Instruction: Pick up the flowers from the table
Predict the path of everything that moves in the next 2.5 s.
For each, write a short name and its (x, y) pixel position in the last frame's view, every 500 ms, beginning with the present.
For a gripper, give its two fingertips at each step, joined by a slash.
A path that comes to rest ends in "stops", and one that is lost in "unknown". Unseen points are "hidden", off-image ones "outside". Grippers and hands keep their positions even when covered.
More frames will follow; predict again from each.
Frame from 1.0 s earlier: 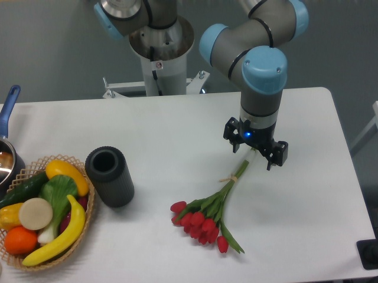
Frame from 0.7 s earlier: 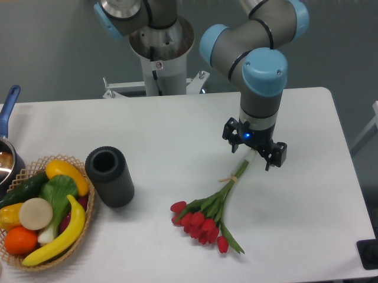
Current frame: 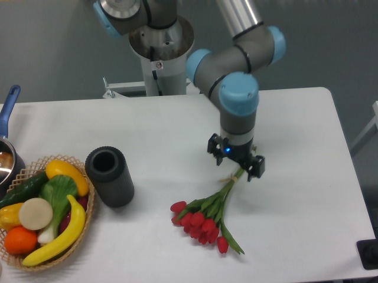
bouquet of red tulips: (211, 209) (211, 209) (211, 209) (212, 208) (222, 203) (242, 197)
gripper: (252, 176)/(223, 162) (233, 189)/(207, 174) (235, 200)/(208, 185) (222, 199)/(220, 198) (226, 194)/(226, 194) (254, 179)/(254, 179)

